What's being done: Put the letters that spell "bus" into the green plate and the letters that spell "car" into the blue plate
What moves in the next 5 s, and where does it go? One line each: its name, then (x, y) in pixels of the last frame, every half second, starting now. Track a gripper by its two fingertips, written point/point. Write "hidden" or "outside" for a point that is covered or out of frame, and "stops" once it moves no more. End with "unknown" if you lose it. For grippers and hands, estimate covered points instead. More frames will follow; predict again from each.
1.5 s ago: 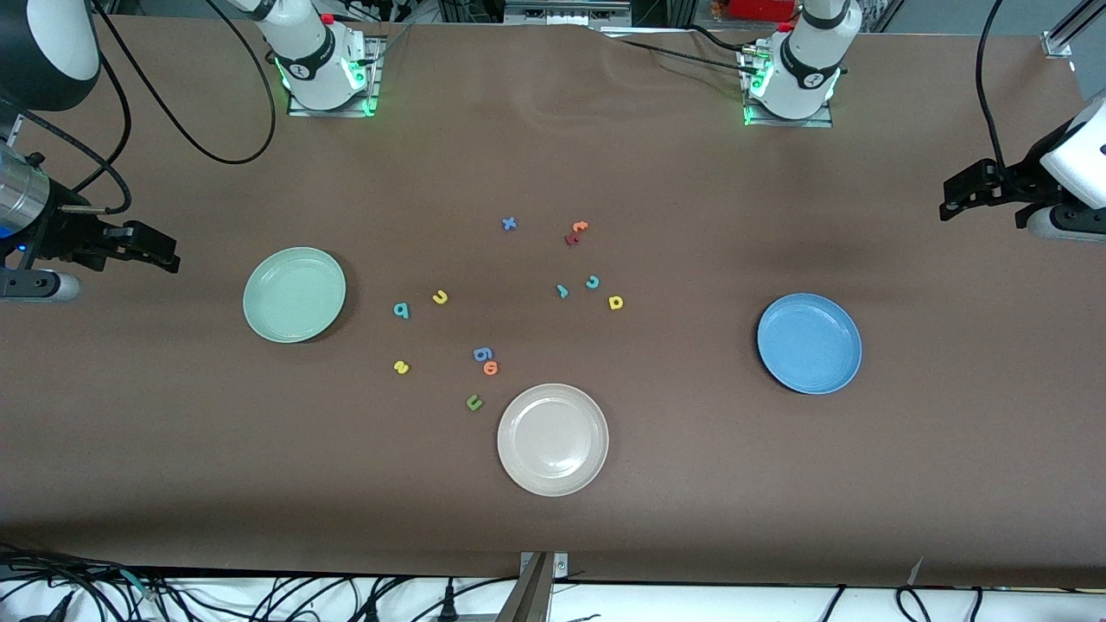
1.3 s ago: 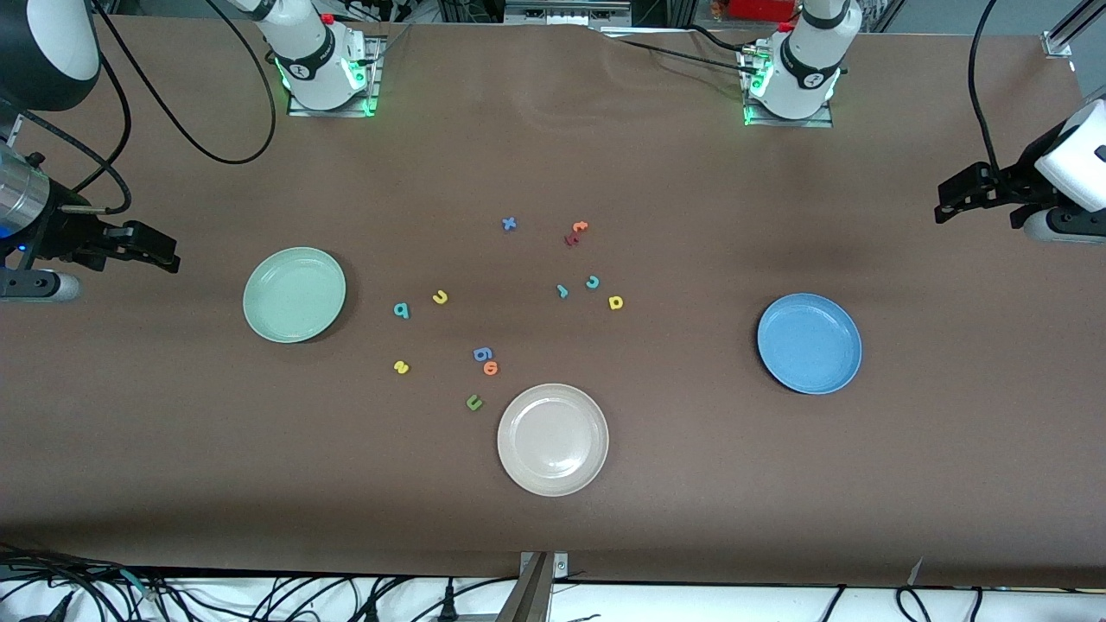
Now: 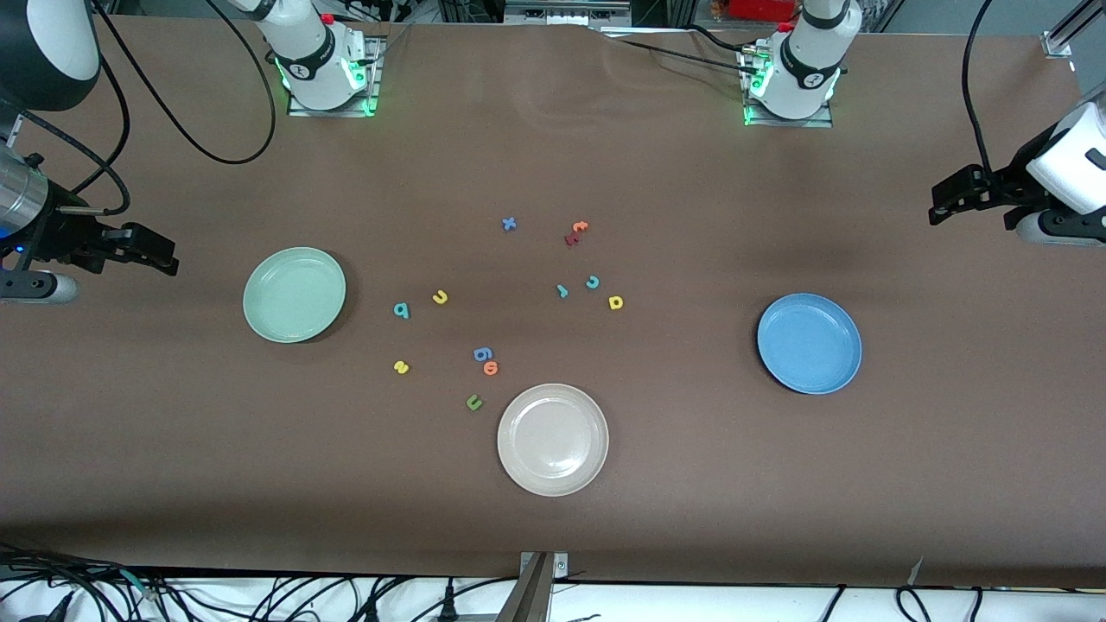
robot's left gripper: (933, 217)/(1003, 221) (930, 218)/(1000, 222) (930, 218)/(1000, 222) (929, 218)/(1000, 223) (929, 218)/(1000, 223) (929, 218)/(999, 223) (928, 219)/(999, 223) (928, 219)/(998, 223) (928, 219)/(998, 223) (908, 228)/(976, 234) (861, 247)/(923, 256)
robot's right gripper: (106, 268)/(174, 270) (106, 268)/(174, 270) (106, 268)/(174, 270) (106, 268)/(174, 270) (106, 268)/(174, 270) (106, 268)/(174, 270) (106, 268)/(174, 270) (106, 268)/(174, 270) (122, 272)/(188, 276) (230, 301)/(292, 307) (325, 306)/(383, 306)

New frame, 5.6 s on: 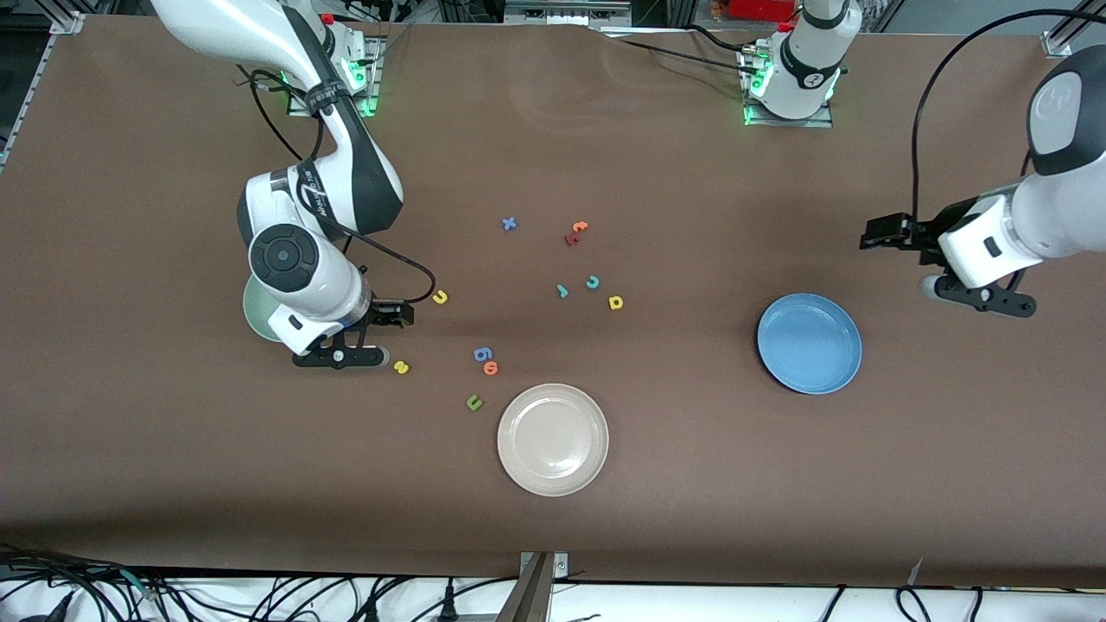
robot's left gripper: (866, 241)/(922, 255) (771, 273)/(826, 277) (683, 303)/(734, 299) (643, 305)/(689, 298) (628, 306)/(672, 296) (619, 311)/(661, 300) (608, 308)/(648, 297) (608, 304)/(639, 296) (610, 306)/(633, 299) stops
robot's right gripper: (347, 323)/(399, 323) (365, 324)/(413, 322) (366, 312)/(412, 307) (364, 308)/(408, 302) (369, 309)/(412, 304) (377, 311)/(417, 306) (381, 313)/(414, 310) (386, 315)/(409, 312) (393, 314)/(406, 313) (368, 303)/(381, 303) (274, 288)/(288, 290)

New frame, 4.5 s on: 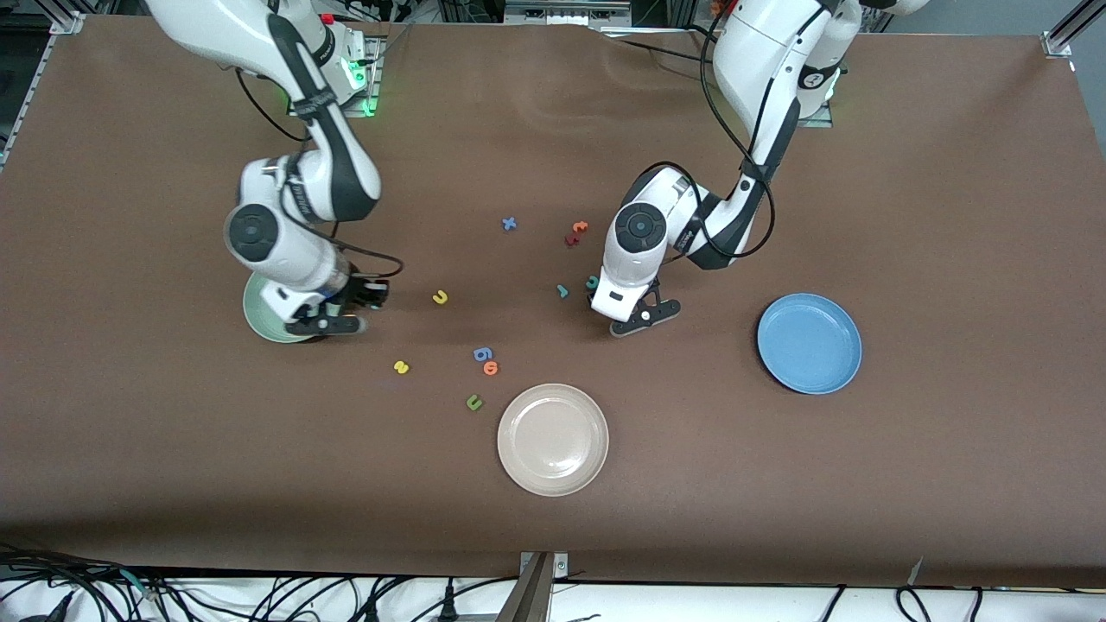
robot's left gripper: (613, 305)/(626, 300) (613, 305)/(625, 300) (649, 313)/(663, 310) (740, 321)/(755, 323) (773, 335)/(787, 337) (792, 327)/(806, 330) (777, 317)/(813, 327) (688, 294)/(734, 300) (606, 274)/(652, 275) (576, 262)/(621, 265) (582, 280)/(621, 283)
robot's right gripper: (365, 303)/(378, 302) (272, 287)/(285, 289) (268, 280)/(281, 282) (259, 282)/(288, 287) (267, 301)/(312, 310) (332, 331)/(375, 344) (380, 348)/(418, 365) (381, 354)/(418, 372) (380, 357)/(413, 376) (385, 360)/(410, 375) (394, 364)/(411, 374)

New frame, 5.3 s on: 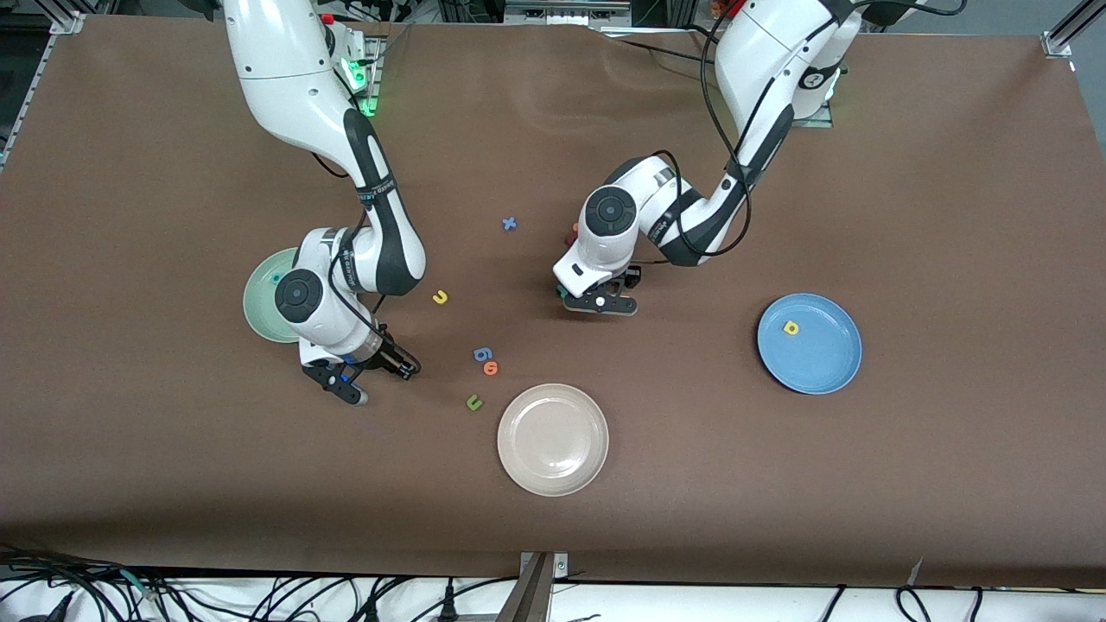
robot's left gripper: (585, 282)/(616, 284) (587, 282)/(612, 284) (584, 278)/(608, 280) (588, 279)/(600, 280) (590, 283)/(602, 283) (651, 316)/(665, 317) (733, 339)/(746, 342) (771, 338)/(783, 344) (809, 342)/(825, 351) (784, 332)/(827, 354) (666, 323)/(712, 332)
robot's right gripper: (398, 367)/(409, 374) (397, 362)/(408, 370) (355, 345)/(368, 351) (297, 303)/(311, 309) (298, 285)/(314, 291) (287, 284)/(324, 299) (344, 293)/(385, 306) (410, 296)/(448, 314) (422, 291)/(454, 316) (433, 285)/(458, 313) (439, 289)/(456, 309)

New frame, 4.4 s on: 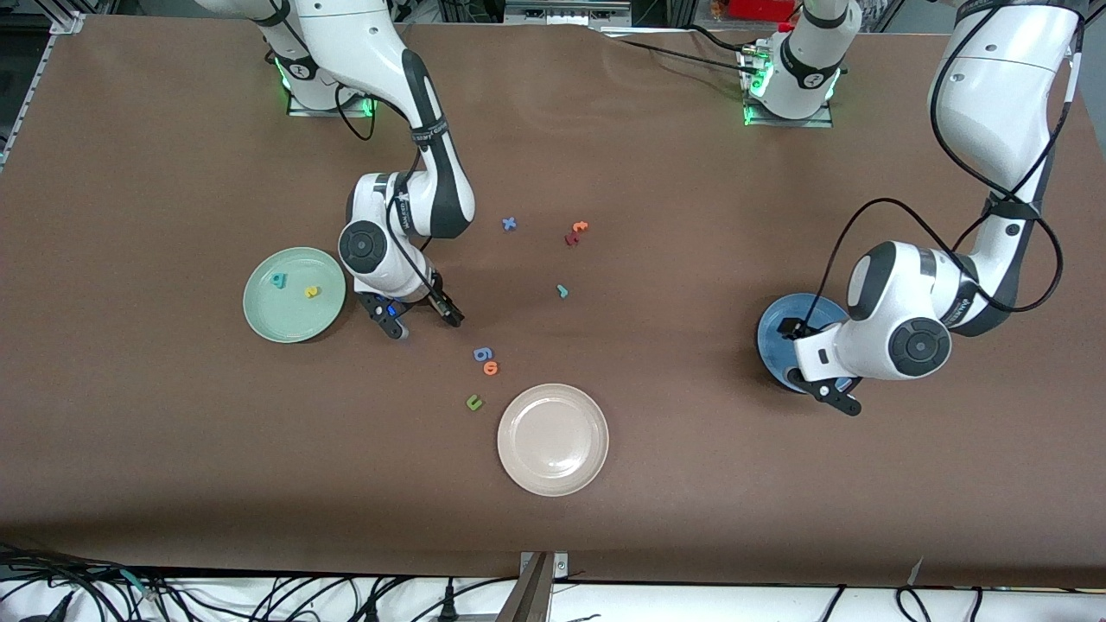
robot's left gripper: (790, 332)/(830, 355) (680, 325)/(726, 336) (589, 305)/(634, 304) (559, 285)/(603, 282) (554, 284)/(594, 279) (550, 285)/(583, 281) (555, 285)/(580, 282) (561, 286)/(575, 284) (565, 286)/(570, 285) (566, 287)/(571, 286) (596, 301)/(601, 300)
robot's right gripper: (431, 285)/(457, 314) (439, 289)/(456, 310) (445, 296)/(452, 304) (438, 295)/(446, 303) (377, 283)/(386, 291) (302, 270)/(313, 276) (269, 280)/(279, 285) (281, 288)/(293, 294) (257, 283)/(296, 301) (224, 268)/(271, 287) (194, 261)/(245, 283)

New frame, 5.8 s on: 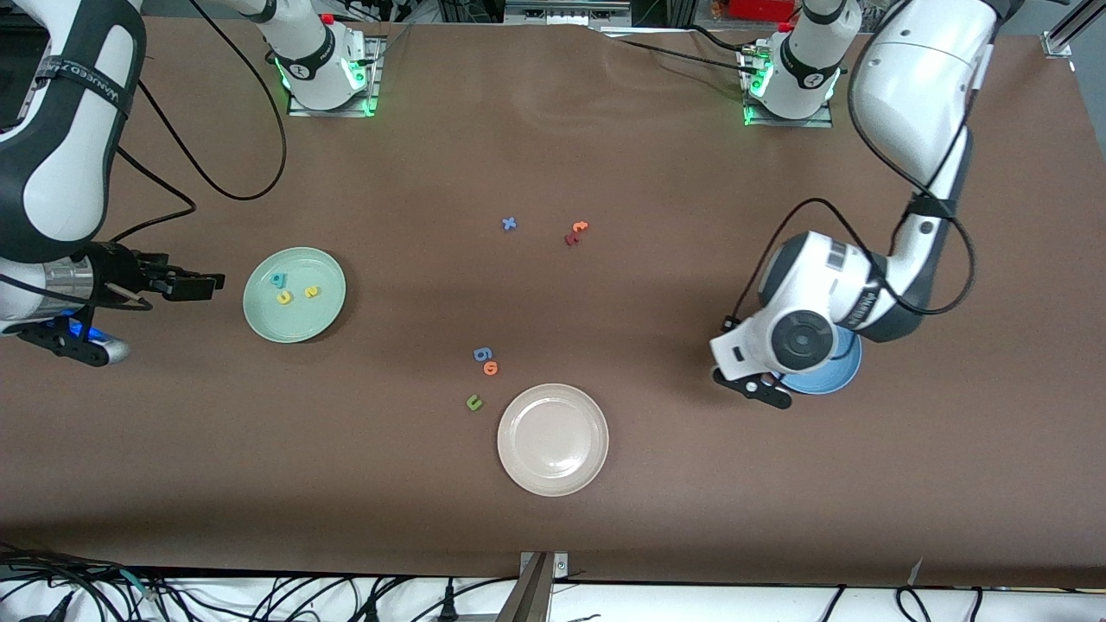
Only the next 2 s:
robot's left gripper: (751, 333)/(757, 335) (805, 336)/(810, 339) (805, 329)/(827, 346) (838, 304)/(885, 337) (875, 261)/(940, 278)
robot's right gripper: (170, 261)/(222, 280) (143, 266)/(202, 277) (136, 282)/(195, 291) stops

